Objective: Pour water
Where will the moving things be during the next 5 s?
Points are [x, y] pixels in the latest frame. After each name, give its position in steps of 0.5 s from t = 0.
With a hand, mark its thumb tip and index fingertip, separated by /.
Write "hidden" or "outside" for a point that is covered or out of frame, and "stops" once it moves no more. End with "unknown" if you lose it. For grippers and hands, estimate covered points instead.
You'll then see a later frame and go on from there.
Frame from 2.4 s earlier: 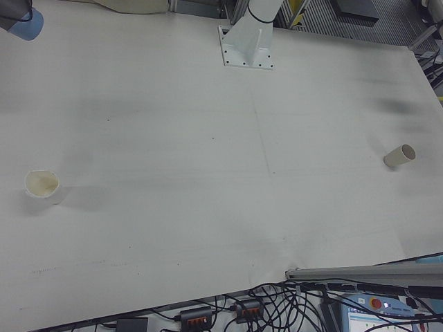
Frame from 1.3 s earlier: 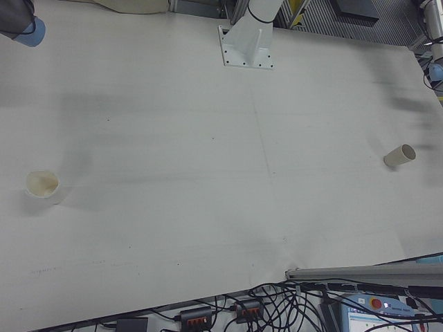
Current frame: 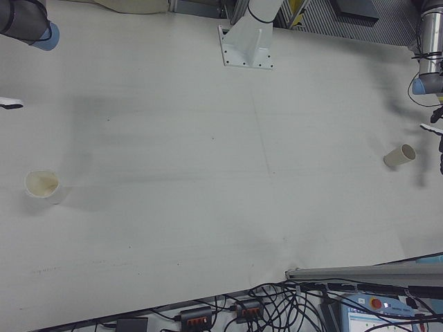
beige cylindrical cup: [399, 156] [399, 156] [399, 156] [399, 156] [400, 155] [401, 155] [402, 154] [403, 154] [405, 154] [408, 152] [409, 150]
left robot hand: [23, 104]/[0, 156] [22, 103]/[0, 154] [21, 102]/[0, 153] [21, 101]/[0, 152] [20, 95]/[0, 147] [19, 89]/[0, 142] [18, 86]/[0, 140] outside outside [3, 145]/[0, 194] [19, 151]/[12, 198]
right robot hand: [420, 125]/[442, 172] [411, 129]/[433, 174] [402, 133]/[423, 176] [393, 136]/[413, 178] [393, 136]/[408, 171] [393, 135]/[404, 164] [394, 137]/[403, 160] [395, 143]/[406, 159] [396, 146]/[409, 159] [397, 144]/[412, 157] [399, 142]/[414, 155]

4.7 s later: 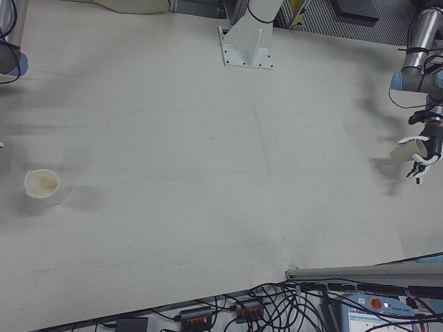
white paper cup stack: [45, 187] [47, 186] [49, 186] [43, 182] [29, 173] [16, 164] [41, 108] [83, 33] [170, 55] [263, 89] [304, 101]
beige cylindrical cup: [408, 151] [410, 149] [411, 148] [412, 146] [412, 144] [412, 142] [379, 137] [333, 131] hidden hidden [284, 121]
left robot hand: [3, 145]/[0, 194] [30, 155]/[20, 201] [57, 164]/[40, 209] [64, 168]/[48, 208] [51, 166]/[41, 199] [38, 164]/[35, 189] [68, 114]/[76, 136] [115, 46]/[134, 65] [194, 63]/[204, 86] [277, 92]/[275, 118] [314, 103]/[307, 130]
right robot hand: [398, 143]/[413, 156] [399, 142]/[415, 154] [401, 140]/[417, 153] [402, 139]/[418, 151] [402, 136]/[418, 148] [402, 133]/[418, 145] [369, 128]/[381, 140] [323, 120]/[329, 134] [302, 116]/[307, 131] [285, 111]/[288, 127] [279, 112]/[282, 129]

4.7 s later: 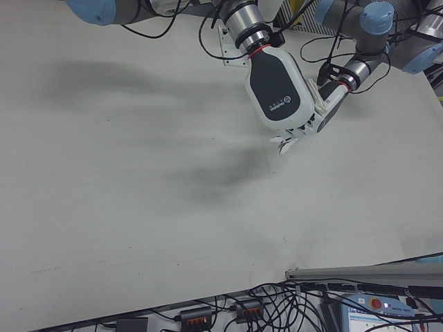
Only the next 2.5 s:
white paper cup stack: [301, 102] [295, 102] [175, 118] [55, 134] [21, 159] [9, 187]
beige cylindrical cup: hidden [290, 121] [353, 124] [416, 127] [428, 135] [427, 144]
left robot hand: [311, 104]/[305, 131] [306, 104]/[299, 131] [192, 124]/[188, 154] [77, 144]/[77, 176] [46, 167]/[41, 192] [37, 190]/[24, 205]
right robot hand: [278, 109]/[280, 126] [285, 113]/[288, 130] [347, 115]/[355, 129] [408, 117]/[422, 129] [419, 126]/[434, 136] [415, 137]/[429, 146]

